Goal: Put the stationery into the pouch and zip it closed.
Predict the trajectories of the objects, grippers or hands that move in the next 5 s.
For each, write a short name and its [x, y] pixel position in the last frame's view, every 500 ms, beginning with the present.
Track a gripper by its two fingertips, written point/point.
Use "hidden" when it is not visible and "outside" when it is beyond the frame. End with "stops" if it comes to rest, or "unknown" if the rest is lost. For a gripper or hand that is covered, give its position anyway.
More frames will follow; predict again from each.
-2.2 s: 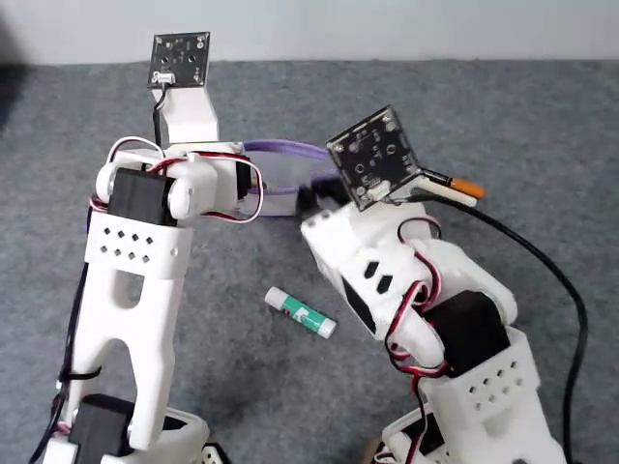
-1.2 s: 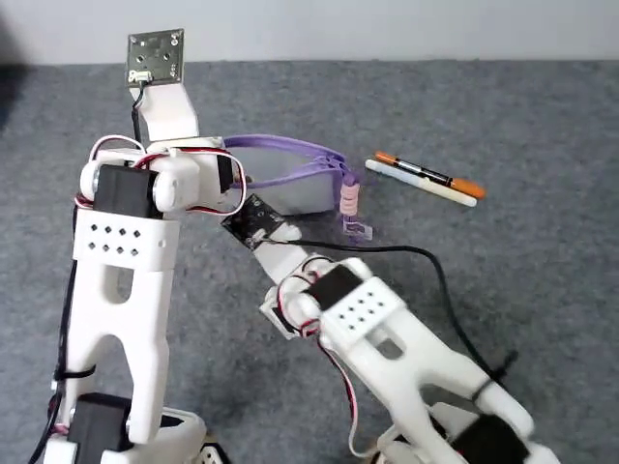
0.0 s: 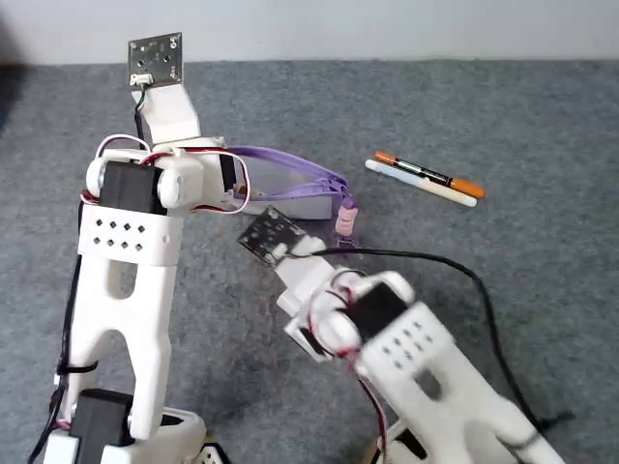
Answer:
green and white glue stick: hidden [307, 286] [281, 201] [283, 168] [274, 138] [275, 163] [275, 188] [275, 195] stops
right gripper: [298, 317]/[313, 303] [291, 291]/[314, 271] [257, 201]/[288, 179] [263, 168]/[294, 148] [254, 134]/[287, 122] [278, 123]/[312, 112] [302, 112]/[337, 102] [362, 135]/[397, 125] [416, 164]/[449, 153] [409, 183]/[434, 164] [406, 190]/[418, 180]

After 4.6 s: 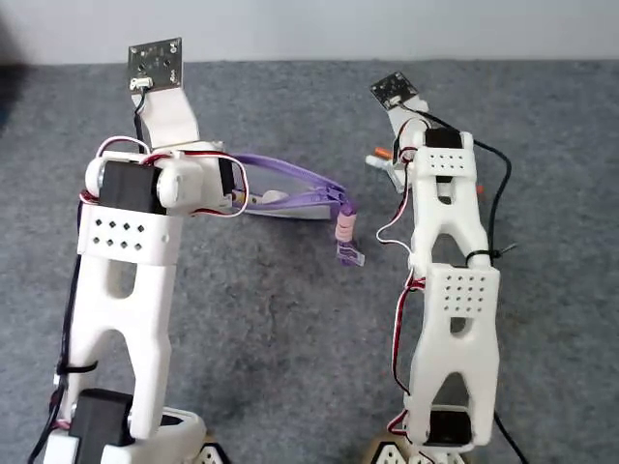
purple mesh zipper pouch: [267, 187] [267, 187] [267, 187] [266, 192] [273, 191] [285, 189] [288, 189] stops
green and white glue stick: [275, 197] [275, 197] [275, 197] [274, 203] [280, 203] [292, 202] [295, 201] [296, 200] [297, 198] stops
pale blue and cream pen: [420, 183] [414, 196] [425, 186] [445, 161] [424, 184] [382, 187] [357, 181] [318, 148] [315, 121] [311, 151] [322, 194]
left gripper: [203, 173]/[211, 172] [203, 173]/[211, 172] [203, 173]/[211, 172] [202, 179]/[210, 178] [210, 178]/[218, 177] [223, 177]/[231, 176] [226, 176]/[234, 175] stops
right gripper: [407, 187]/[430, 166] [405, 191]/[415, 184] [415, 181]/[425, 173] [434, 148]/[446, 143] [413, 163]/[431, 160] [369, 179]/[392, 178] [342, 184]/[366, 178] [300, 144]/[324, 134] [297, 111]/[320, 102] [297, 145]/[316, 137] [335, 148]/[381, 127]

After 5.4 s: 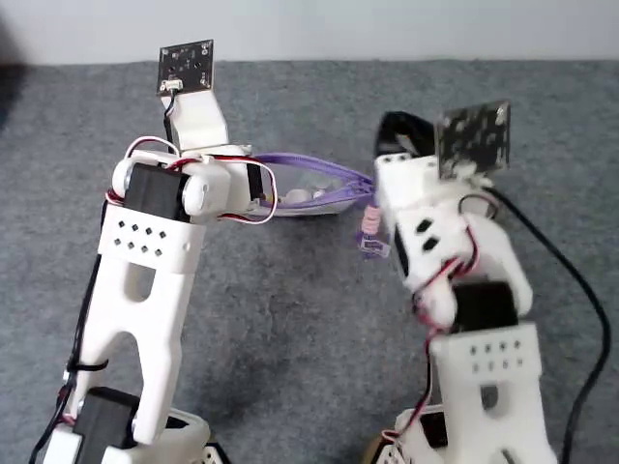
orange and black marker: hidden [428, 165] [428, 165] [425, 169] [416, 201] [426, 176] [412, 195] [342, 185] [296, 104] [288, 95] [294, 121]
right gripper: [385, 117]/[395, 113] [402, 150]/[435, 140] [398, 157]/[429, 136] [399, 175]/[423, 155] [400, 192]/[413, 183] [417, 166]/[428, 162] [404, 175]/[416, 173] [331, 156]/[348, 153] [280, 75]/[302, 73] [271, 70]/[291, 67] [276, 104]/[295, 98]

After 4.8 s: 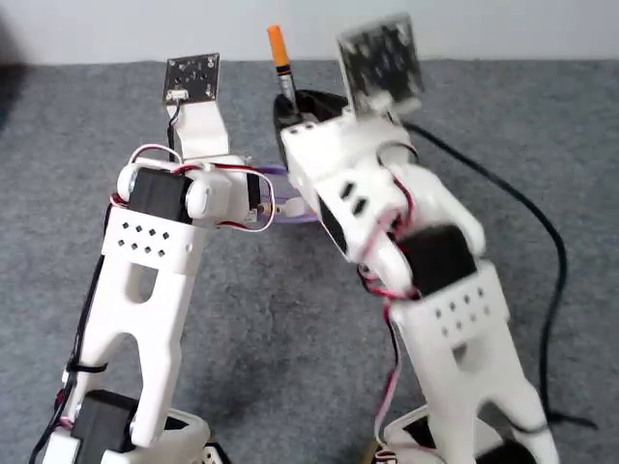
orange and black marker: [296, 113] [290, 133] [311, 125] [320, 139] [329, 154] [336, 183] [339, 220] [325, 264] [321, 266] [332, 257] hidden
left gripper: [229, 183]/[237, 182] [231, 186]/[239, 185] [235, 187]/[243, 186] [234, 187]/[241, 186] [232, 187]/[240, 186] [232, 187]/[240, 186] [232, 187]/[240, 186] [233, 187]/[240, 186] [235, 189]/[243, 188] [237, 190]/[244, 189] [240, 191]/[248, 190]
right gripper: [280, 96]/[299, 91] [272, 117]/[289, 109] [293, 110]/[311, 102] [302, 127]/[320, 118] [311, 144]/[329, 134] [317, 170]/[335, 161] [316, 202]/[335, 195] [300, 243]/[318, 234] [296, 241]/[312, 231] [307, 235]/[324, 225] [305, 225]/[323, 216]

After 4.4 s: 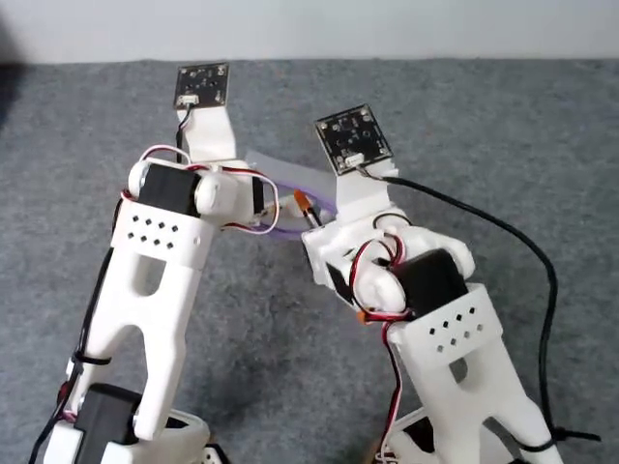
purple mesh zipper pouch: [295, 198] [296, 199] [298, 200] [300, 200] [301, 200] [303, 199] [301, 196] [300, 195] [302, 195] [309, 197] [345, 198]
green and white glue stick: [299, 207] hidden hidden hidden hidden [315, 208] [324, 212] [329, 214] [331, 214] [328, 219] [340, 232]
pale blue and cream pen: [325, 215] hidden hidden hidden hidden [342, 217] [342, 221] [343, 223] [344, 222] hidden hidden
orange and black marker: [332, 257] hidden hidden hidden hidden [300, 196] [311, 198] [316, 199] [316, 198] hidden hidden
left gripper: [236, 189]/[244, 188] [240, 191]/[247, 190] [243, 192]/[251, 191] [246, 192]/[253, 192] [245, 190]/[253, 190] [245, 188]/[252, 188] [245, 177]/[252, 177] [245, 173]/[252, 173] [245, 173]/[252, 173] [223, 149]/[275, 150] [253, 124]/[359, 136]
right gripper: [308, 237]/[324, 227] [306, 227]/[323, 218] [304, 217]/[322, 209] [320, 224]/[338, 216] [361, 256]/[379, 249] [403, 288]/[421, 281] [367, 284]/[403, 275] [347, 268]/[390, 259] [354, 254]/[381, 249] [342, 267]/[362, 260] [325, 285]/[346, 275]

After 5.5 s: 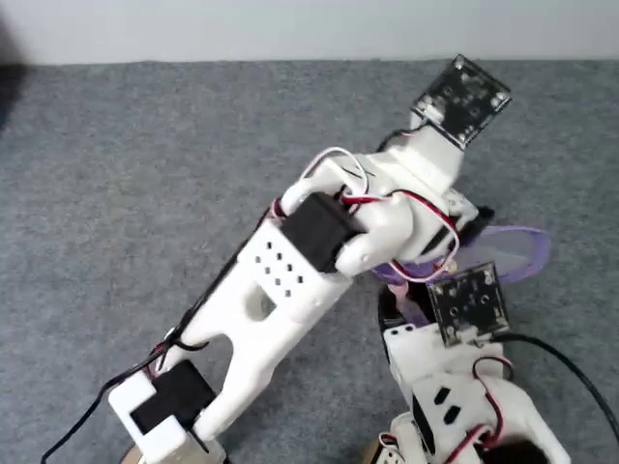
purple mesh zipper pouch: [458, 253] [462, 253] [469, 236] [469, 225] [478, 219] [485, 212] [478, 205] [469, 203] [460, 211] [458, 211] [450, 207]
left gripper: [401, 143]/[491, 210] [295, 111]/[393, 141] [300, 182]/[366, 232] [336, 209]/[400, 268] [362, 215]/[424, 264] [416, 232]/[445, 251] [437, 230]/[448, 238] [435, 227]/[442, 233] [421, 233]/[428, 239] [418, 233]/[426, 239] [412, 227]/[420, 233]
right gripper: [385, 289]/[408, 282] [400, 287]/[423, 282] [420, 268]/[444, 264] [420, 255]/[444, 253] [431, 255]/[456, 254] [451, 261]/[476, 264] [457, 256]/[482, 260] [471, 241]/[493, 243] [506, 216]/[519, 217] [538, 211]/[549, 214] [450, 255]/[466, 255]

